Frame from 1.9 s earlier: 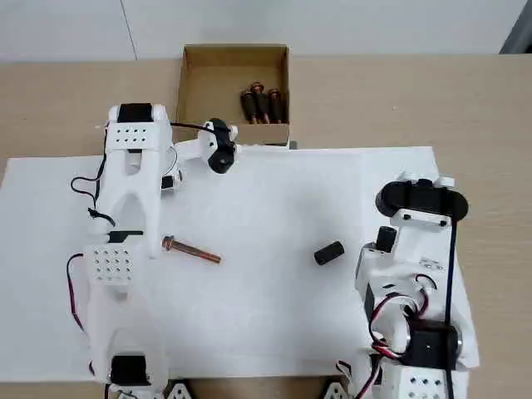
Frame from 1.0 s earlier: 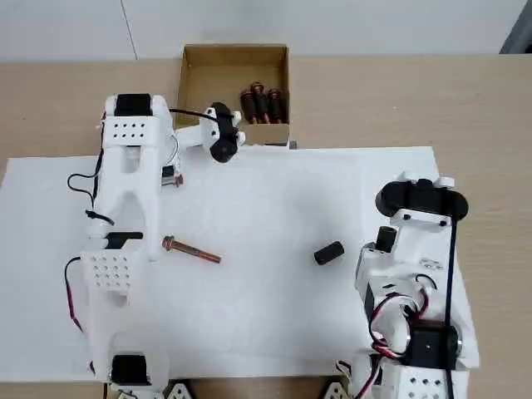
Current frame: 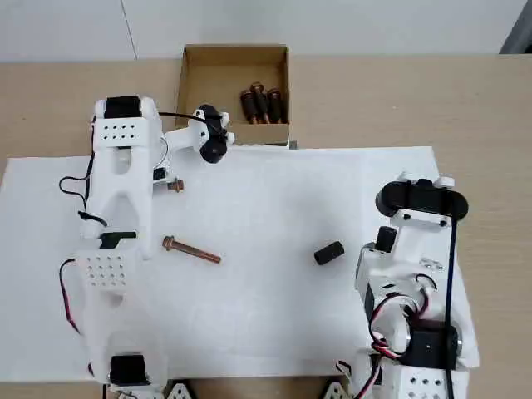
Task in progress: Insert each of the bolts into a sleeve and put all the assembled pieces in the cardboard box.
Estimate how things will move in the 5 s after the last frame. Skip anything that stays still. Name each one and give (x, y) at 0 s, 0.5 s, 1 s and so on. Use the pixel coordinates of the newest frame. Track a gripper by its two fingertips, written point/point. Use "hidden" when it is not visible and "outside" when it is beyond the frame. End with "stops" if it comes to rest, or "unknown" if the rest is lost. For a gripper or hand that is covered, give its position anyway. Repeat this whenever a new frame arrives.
copper bolt: (156, 188) (157, 187) (160, 181) (170, 153) hidden hidden (186, 236) (196, 235) (219, 229) (230, 232) (232, 234)
black sleeve: (385, 241) (385, 241) (385, 240) (388, 236) (393, 237) (393, 240) (384, 241) hidden (262, 262) (261, 258) (249, 265)
left gripper: (158, 194)/(154, 172) (162, 192)/(159, 176) (167, 185)/(165, 174) (176, 156)/(173, 145) (190, 170)/(182, 162) (199, 199)/(185, 194) (192, 216)/(173, 217) (194, 214)/(178, 221) (219, 209)/(201, 216) (230, 211)/(211, 217) (232, 212)/(212, 217)
right gripper: (374, 244)/(394, 249) (374, 244)/(394, 249) (375, 243)/(395, 248) (377, 238)/(397, 242) (381, 239)/(403, 243) (381, 241)/(403, 244) (363, 244)/(385, 244) (318, 248)/(338, 242) (263, 264)/(281, 253) (252, 266)/(270, 253) (242, 273)/(259, 259)

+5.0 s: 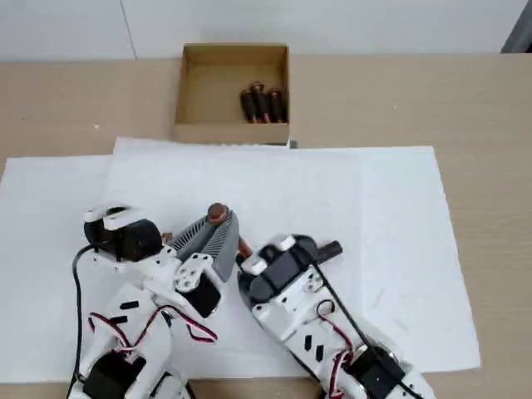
copper bolt: (232, 234) (232, 234) (235, 238) (241, 246) (248, 255) (253, 256) (265, 250) (288, 238) (291, 213) (287, 169) hidden
black sleeve: (249, 265) (249, 265) (251, 263) (252, 261) (254, 261) (254, 259) (264, 250) (287, 237) (291, 212) (287, 170) hidden
left gripper: (232, 212)/(212, 217) (232, 212)/(212, 217) (235, 217)/(216, 221) (241, 226)/(221, 229) (250, 238)/(230, 236) (264, 239)/(221, 230) (231, 222)/(198, 217) (180, 222)/(165, 220) (174, 224)/(163, 222) (180, 226)/(170, 224) (183, 228)/(173, 225)
right gripper: (242, 273)/(259, 259) (241, 273)/(258, 259) (242, 271)/(259, 258) (243, 270)/(260, 257) (245, 267)/(262, 254) (247, 266)/(264, 252) (254, 254)/(274, 244) (276, 238)/(297, 231) (279, 213)/(300, 207) (275, 173)/(296, 167) (255, 113)/(274, 105)

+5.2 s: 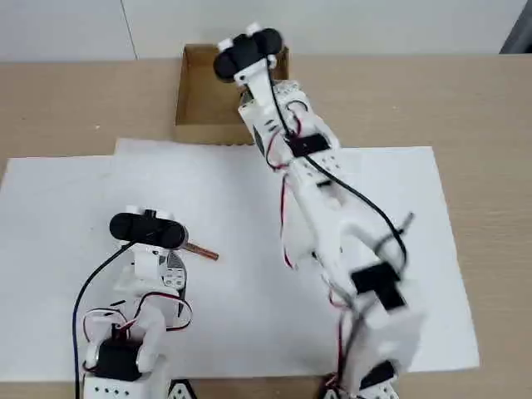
right gripper: (244, 96)/(262, 88) (237, 97)/(255, 86) (224, 101)/(252, 76) (230, 105)/(258, 85) (241, 110)/(270, 92) (262, 124)/(291, 110) (286, 165)/(316, 155) (306, 223)/(336, 218) (309, 254)/(342, 261) (300, 246)/(340, 270) (295, 237)/(337, 265)

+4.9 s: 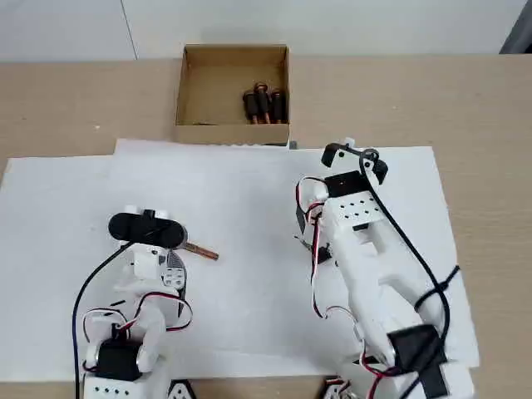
black sleeve: (327, 252) (327, 252) (328, 253) (327, 251) (329, 237) (342, 250) (355, 263) (357, 265) (355, 275) stops
left gripper: (183, 228)/(173, 225) (183, 228)/(173, 225) (183, 228)/(173, 225) (183, 228)/(173, 225) (175, 224)/(165, 223) (167, 224)/(153, 225) (159, 223)/(140, 227) (170, 235)/(147, 242) (182, 239)/(160, 252) (179, 237)/(156, 250) (173, 241)/(151, 254)
right gripper: (295, 237)/(338, 264) (295, 237)/(337, 266) (303, 234)/(341, 264) (314, 244)/(339, 257) (318, 229)/(342, 240) (330, 242)/(354, 255) (342, 255)/(367, 270) (344, 258)/(369, 273) (343, 267)/(368, 283) stops

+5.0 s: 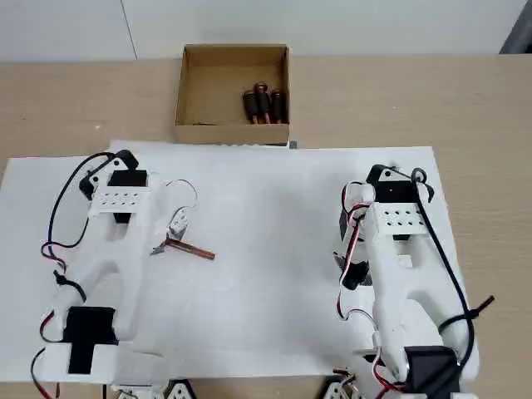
copper bolt: (187, 247) (197, 249) (198, 259) (198, 259) (198, 259) (195, 259) (191, 237) (206, 216) (206, 213) (204, 228) (208, 222)
black sleeve: (355, 275) (355, 275) (355, 273) (355, 271) (355, 270) (355, 270) (356, 253) hidden (384, 244) (371, 252) hidden
left gripper: (173, 241)/(151, 254) (187, 242)/(164, 253) (193, 248)/(163, 257) (200, 248)/(170, 256) (201, 252)/(175, 260) (197, 253)/(182, 260) (191, 228)/(181, 234) (205, 200)/(194, 205) (215, 200)/(197, 202) (209, 211)/(189, 215) (212, 208)/(191, 214)
right gripper: (343, 267)/(368, 283) (343, 267)/(368, 283) (343, 263)/(368, 279) (343, 262)/(368, 278) (343, 261)/(368, 277) (343, 261)/(368, 277) (345, 244)/(369, 258) (358, 230)/(380, 238) (368, 242)/(393, 240) (357, 244)/(380, 241) (322, 239)/(342, 230)

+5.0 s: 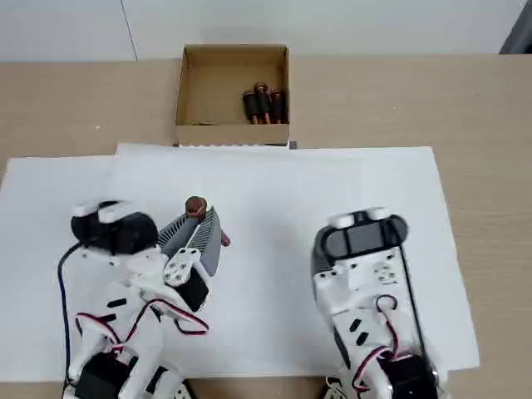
copper bolt: (208, 222) (223, 224) (239, 225) (248, 238) (255, 250) (269, 257) (268, 258) (277, 252) hidden hidden hidden
black sleeve: hidden hidden (268, 253) (266, 256) (265, 259) (269, 258) (268, 259) (276, 252) hidden (311, 217) (287, 143)
left gripper: (212, 208)/(191, 214) (226, 209)/(205, 215) (241, 210)/(219, 216) (250, 224)/(228, 228) (258, 235)/(235, 239) (273, 248)/(239, 235) (268, 246)/(231, 229) (222, 226)/(210, 222) (194, 223)/(185, 221) (190, 224)/(180, 221) (190, 224)/(180, 221)
right gripper: (322, 239)/(342, 230) (291, 249)/(309, 237) (259, 260)/(277, 244) (258, 261)/(275, 243) (256, 261)/(274, 241) (260, 260)/(278, 238) (258, 261)/(277, 239) (266, 256)/(284, 234) (298, 248)/(316, 234) (301, 222)/(321, 213) (277, 152)/(297, 143)

